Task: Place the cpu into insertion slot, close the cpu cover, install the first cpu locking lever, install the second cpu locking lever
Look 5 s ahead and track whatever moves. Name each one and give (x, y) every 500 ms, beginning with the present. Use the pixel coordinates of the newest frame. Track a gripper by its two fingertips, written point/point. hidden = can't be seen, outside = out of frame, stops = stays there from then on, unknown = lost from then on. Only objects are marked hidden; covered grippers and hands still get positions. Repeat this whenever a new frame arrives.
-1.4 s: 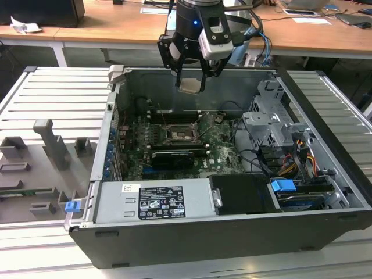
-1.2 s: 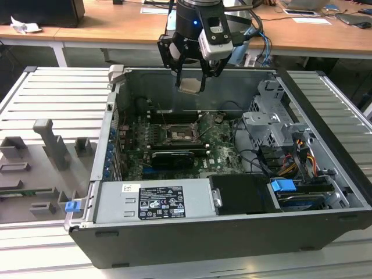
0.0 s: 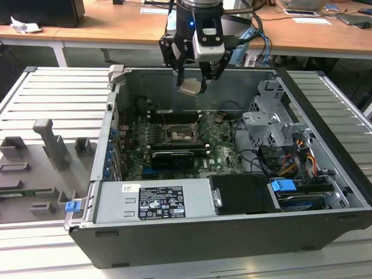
silver CPU chip: (190, 87) (190, 88) (190, 89) (190, 90) (190, 93) (189, 95) (189, 95) (189, 96) stops
gripper: (202, 93)/(182, 88) (202, 94)/(183, 88) (202, 95)/(183, 89) (201, 98)/(183, 91) (201, 100)/(183, 93) (201, 102)/(184, 94) (201, 103)/(185, 94) (201, 103)/(185, 95) stops

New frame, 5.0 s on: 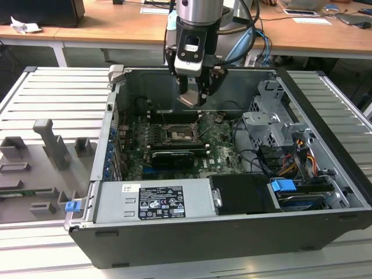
silver CPU chip: (189, 99) (189, 100) (189, 101) (189, 103) (189, 105) (189, 107) (189, 110) (188, 113) (188, 115) (186, 117) (185, 119)
gripper: (201, 106)/(185, 97) (200, 108)/(186, 98) (200, 110)/(187, 99) (200, 112)/(188, 101) (199, 114)/(188, 103) (198, 116)/(188, 105) (197, 119)/(189, 107) (197, 122)/(189, 109) (196, 124)/(189, 112) (195, 129)/(189, 116) (191, 130)/(186, 117)

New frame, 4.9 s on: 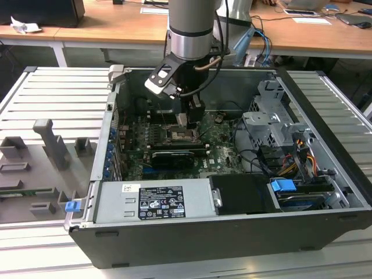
silver CPU chip: (185, 119) (185, 120) (185, 121) (184, 123) (184, 124) (184, 125) (184, 125) stops
gripper: (191, 130)/(186, 117) (191, 131)/(186, 118) (190, 132)/(186, 119) (189, 133)/(186, 120) (189, 135)/(186, 122) (188, 136)/(186, 123) stops

